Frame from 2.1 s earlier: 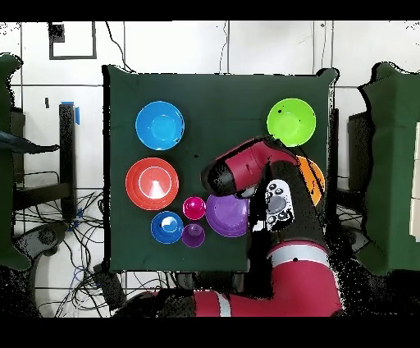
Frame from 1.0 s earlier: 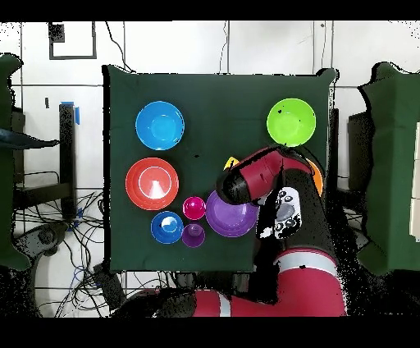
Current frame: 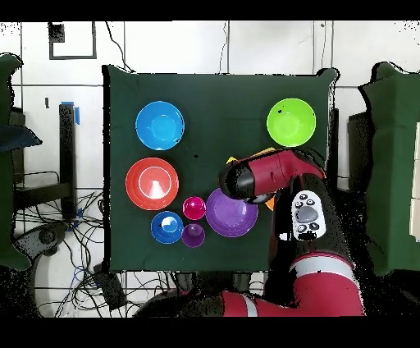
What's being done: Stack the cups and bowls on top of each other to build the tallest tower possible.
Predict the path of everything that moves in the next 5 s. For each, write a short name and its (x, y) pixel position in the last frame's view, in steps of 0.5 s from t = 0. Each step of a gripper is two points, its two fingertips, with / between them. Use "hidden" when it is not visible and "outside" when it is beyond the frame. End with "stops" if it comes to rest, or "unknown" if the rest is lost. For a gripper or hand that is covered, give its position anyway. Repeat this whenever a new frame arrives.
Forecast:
large orange bowl: (295, 185) (297, 185) (297, 185) (295, 186) (293, 185) (294, 184) (294, 184) (296, 182) (297, 181) (295, 173) (296, 168)
translucent yellow-green cup: (264, 159) (264, 159) (264, 159) (264, 159) (264, 158) (264, 158) (264, 158) (263, 158) (263, 158) (259, 152) (257, 148)
gripper: (262, 181)/(274, 177) (259, 182)/(271, 179) (259, 184)/(271, 181) (255, 188)/(266, 185) (251, 189)/(263, 185) (255, 190)/(265, 184) (257, 190)/(267, 185) (266, 189)/(266, 189) (267, 189)/(267, 189) (266, 184)/(266, 184) (266, 177)/(266, 177)

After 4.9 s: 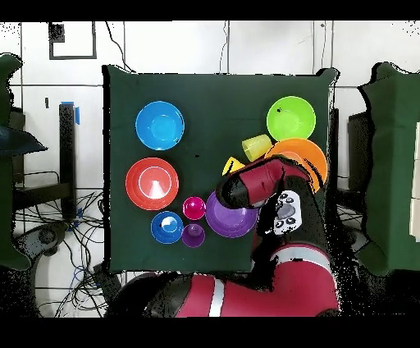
large orange bowl: (296, 169) (297, 163) (293, 161) (283, 159) (273, 160) (268, 162) (262, 162) (257, 152) (251, 144) (244, 138) (236, 129)
translucent yellow-green cup: (257, 147) (260, 154) (261, 158) hidden hidden hidden hidden hidden hidden (273, 169) (273, 169)
gripper: (266, 179)/(266, 179) (266, 174)/(266, 174) (262, 172)/(262, 172) (255, 173)/(255, 173) (246, 174)/(246, 174) (238, 173)/(238, 173) (232, 173)/(232, 173) (229, 169)/(229, 169) (225, 161)/(225, 161) (217, 155)/(217, 155) (208, 146)/(208, 146)

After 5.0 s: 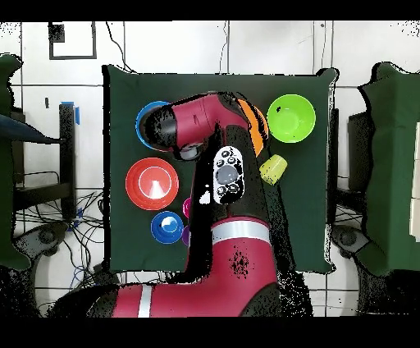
large orange bowl: (236, 129) (226, 120) (222, 124) (225, 127) (224, 132) (221, 138) (229, 141) (242, 147) (248, 148) (254, 147) (258, 144)
lime green bowl: (291, 118) (291, 118) (291, 118) (291, 118) (291, 118) (291, 118) (291, 118) (291, 118) (292, 118) (296, 116) (300, 113)
translucent yellow-green cup: (273, 169) (268, 166) (264, 161) (264, 160) (265, 162) (266, 163) (268, 164) (272, 167) (275, 168) (279, 170) (282, 171)
bright yellow cup: hidden hidden (236, 169) (235, 171) (236, 174) (237, 179) (241, 183) (248, 189) (250, 190) (250, 190) hidden
gripper: (207, 146)/(207, 146) (198, 136)/(198, 136) (195, 140)/(195, 140) (202, 146)/(202, 146) (210, 156)/(210, 156) (211, 161)/(211, 161) (223, 166)/(223, 166) (230, 170)/(230, 170) (237, 171)/(237, 171) (240, 167)/(240, 167) (240, 164)/(240, 164)

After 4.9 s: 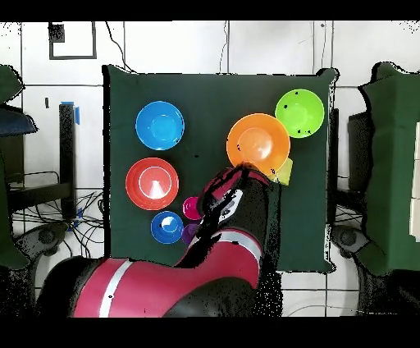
large orange bowl: (258, 144) (258, 144) (255, 146) (248, 148) (244, 150) (243, 150) (238, 154) (230, 160) (227, 161) (225, 164) (224, 165)
translucent yellow-green cup: (282, 171) (282, 171) (279, 170) (276, 168) (274, 168) (274, 167) (272, 166) (270, 165) stops
gripper: (240, 164)/(240, 164) (238, 163)/(238, 163) (233, 163)/(233, 163) (226, 166)/(226, 166) (222, 166)/(222, 166) (222, 166)/(222, 166) (217, 172)/(217, 172) (208, 177)/(208, 177) (205, 177)/(205, 177) (204, 180)/(204, 180) (203, 181)/(203, 181)

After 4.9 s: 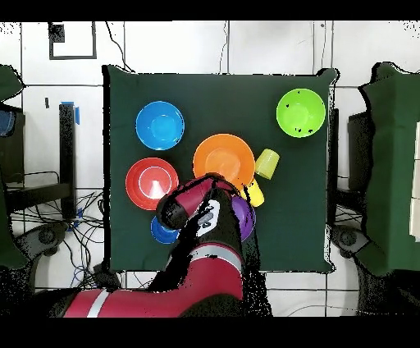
gripper: (203, 181)/(203, 181) (203, 180)/(205, 180) (202, 185)/(213, 184) (201, 184)/(213, 184) (204, 184)/(216, 184) (203, 186)/(215, 186) (201, 182)/(213, 182) (198, 179)/(210, 180) (198, 186)/(210, 187) (194, 200)/(207, 201) (185, 203)/(198, 203)

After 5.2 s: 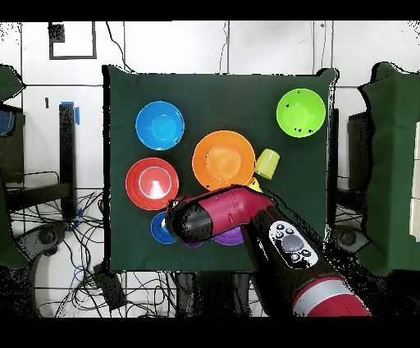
gripper: (181, 204)/(194, 204) (171, 209)/(185, 208) (170, 228)/(183, 225) (179, 240)/(189, 231) (176, 231)/(185, 221) (177, 230)/(186, 220) (179, 228)/(188, 219) (180, 226)/(189, 216) (182, 215)/(189, 204) (178, 205)/(178, 192) (175, 200)/(172, 188)

